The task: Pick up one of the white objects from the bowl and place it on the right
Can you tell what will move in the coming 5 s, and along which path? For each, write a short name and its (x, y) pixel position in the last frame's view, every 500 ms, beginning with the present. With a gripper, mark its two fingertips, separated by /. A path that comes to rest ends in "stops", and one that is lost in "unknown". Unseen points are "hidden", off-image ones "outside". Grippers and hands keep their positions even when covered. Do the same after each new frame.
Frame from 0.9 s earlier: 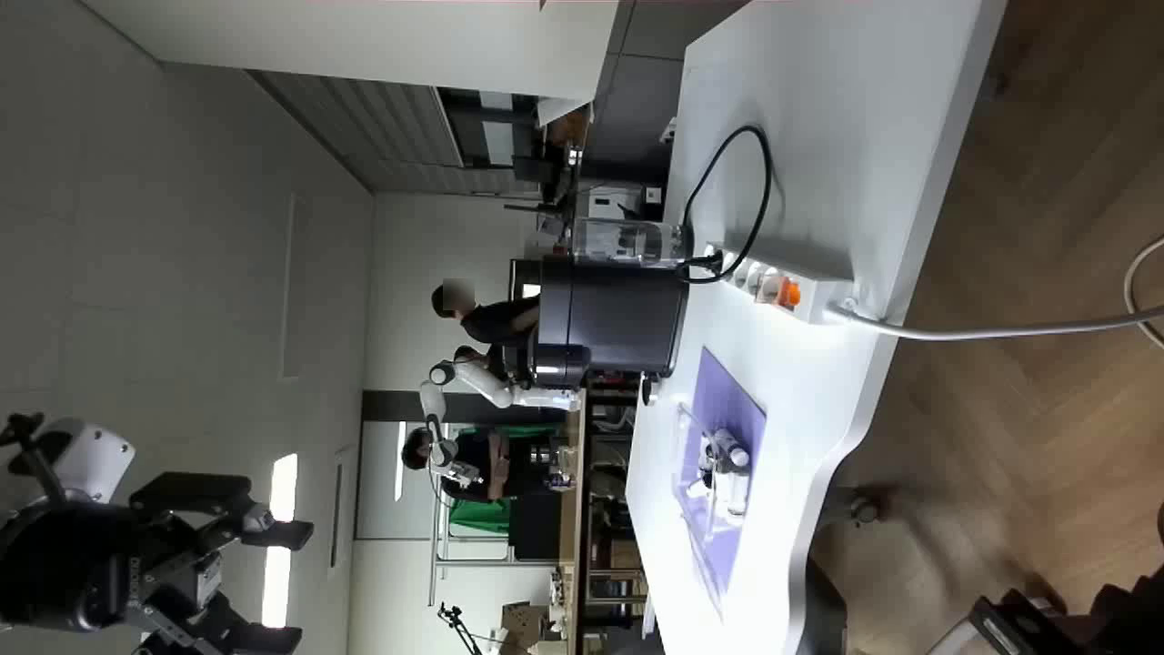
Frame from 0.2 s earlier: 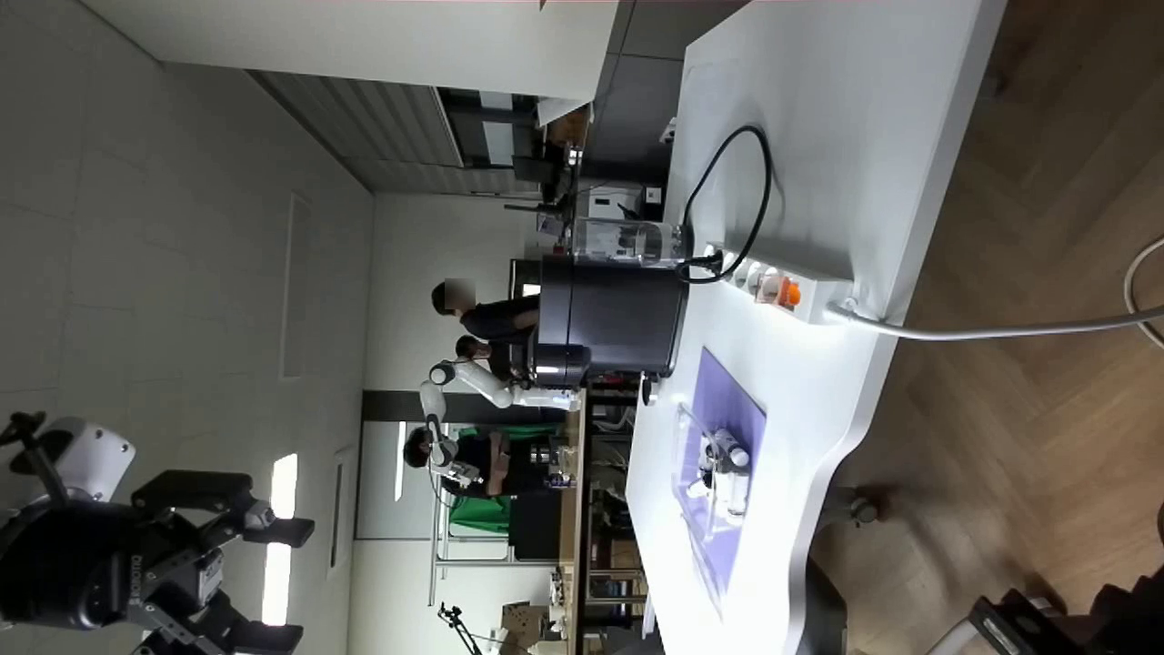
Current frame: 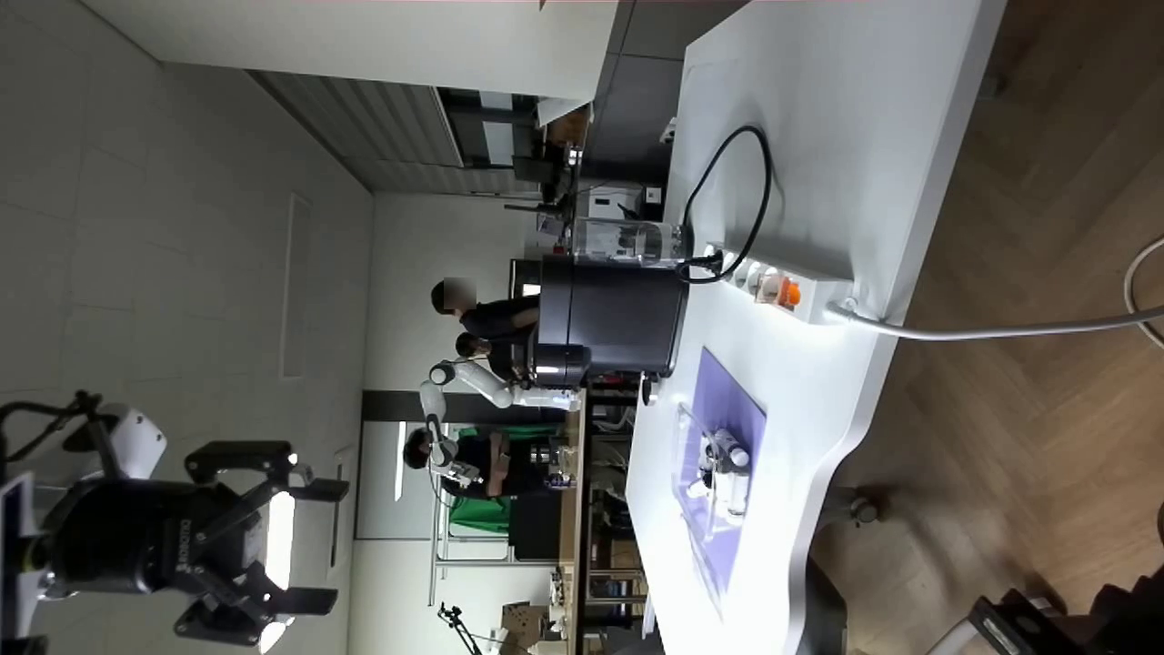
white pipe fitting: (698, 486) (698, 486) (698, 486) (698, 486) (698, 486) (698, 486) (698, 486) (697, 483) (692, 476) (687, 468) (662, 436)
gripper: (344, 491)/(334, 594) (495, 414)/(500, 497) (570, 434)/(590, 494) (574, 433)/(596, 491) (581, 434)/(602, 492) (624, 434)/(645, 490) (664, 445)/(683, 501) (686, 455)/(704, 507) (700, 466)/(708, 488) (696, 464)/(701, 480) (655, 427)/(659, 443)

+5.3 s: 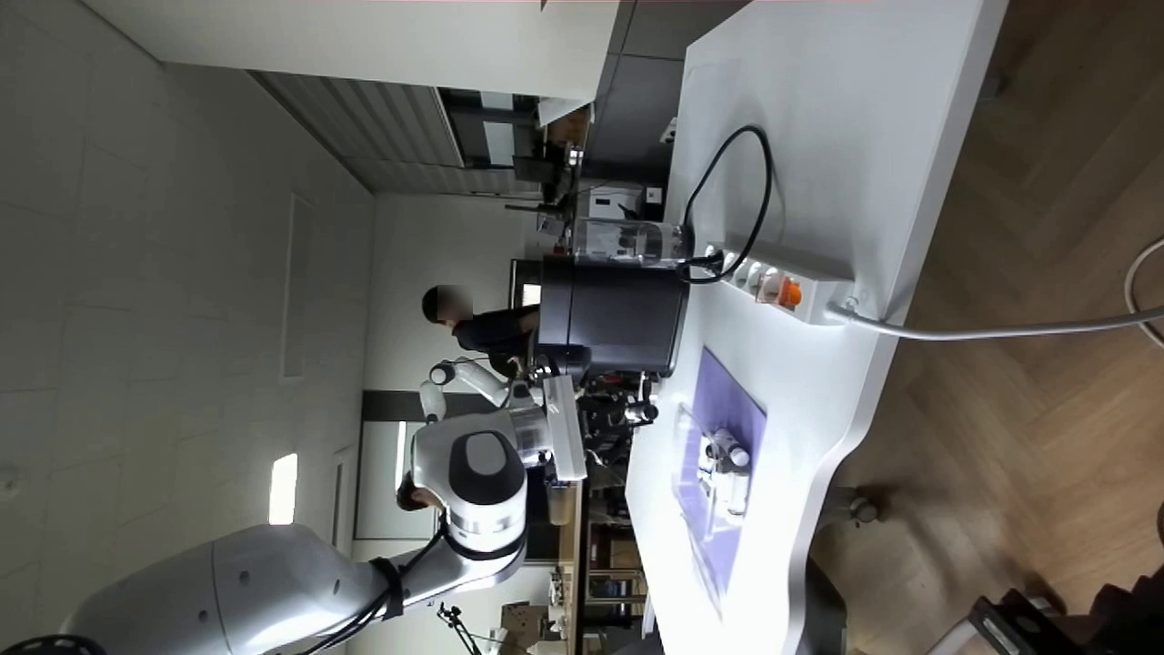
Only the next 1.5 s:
white pipe fitting: (644, 413) (669, 399) (694, 386) (711, 377)
gripper: (646, 402)/(649, 418) (666, 353)/(667, 369) (709, 354)/(709, 369) (711, 361)/(711, 381)

